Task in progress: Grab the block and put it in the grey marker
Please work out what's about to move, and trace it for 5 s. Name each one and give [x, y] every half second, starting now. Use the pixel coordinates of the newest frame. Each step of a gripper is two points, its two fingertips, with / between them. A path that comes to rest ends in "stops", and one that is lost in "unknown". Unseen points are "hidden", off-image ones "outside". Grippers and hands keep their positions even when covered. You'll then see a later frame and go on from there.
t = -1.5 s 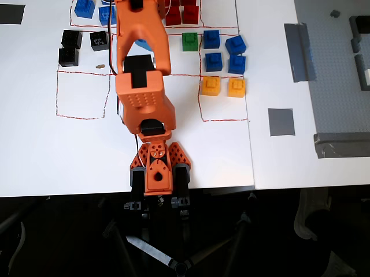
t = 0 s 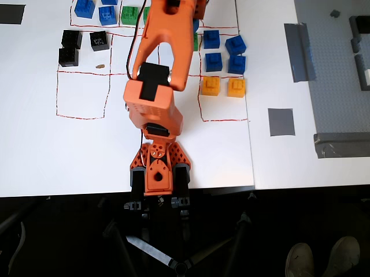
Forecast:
green block: [190, 42] [190, 42] [190, 42] hidden hidden hidden hidden hidden hidden [263, 73] [290, 104]
orange robot gripper with blue fingers: [172, 29]/[193, 35] [172, 28]/[193, 33] [171, 27]/[193, 32] [173, 31]/[194, 36] [176, 38]/[197, 44] [179, 39]/[200, 45] [181, 40]/[198, 44] [177, 38]/[193, 42] [204, 44]/[219, 52] [258, 66]/[269, 80] [287, 96]/[294, 112]

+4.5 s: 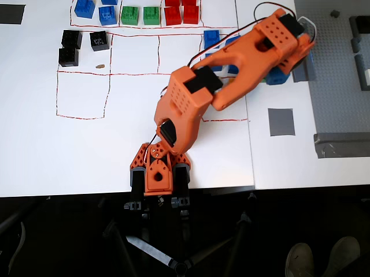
green block: [263, 73] [290, 104] [291, 113] [284, 118] hidden [283, 118] stops
orange robot gripper with blue fingers: [258, 66]/[269, 80] [287, 96]/[294, 112] [288, 105]/[294, 121] [282, 110]/[286, 126] [281, 110]/[287, 131] [265, 85]/[274, 105] [209, 61]/[225, 73] [159, 51]/[179, 56] [144, 50]/[164, 53] [142, 49]/[161, 52] [138, 49]/[158, 52]

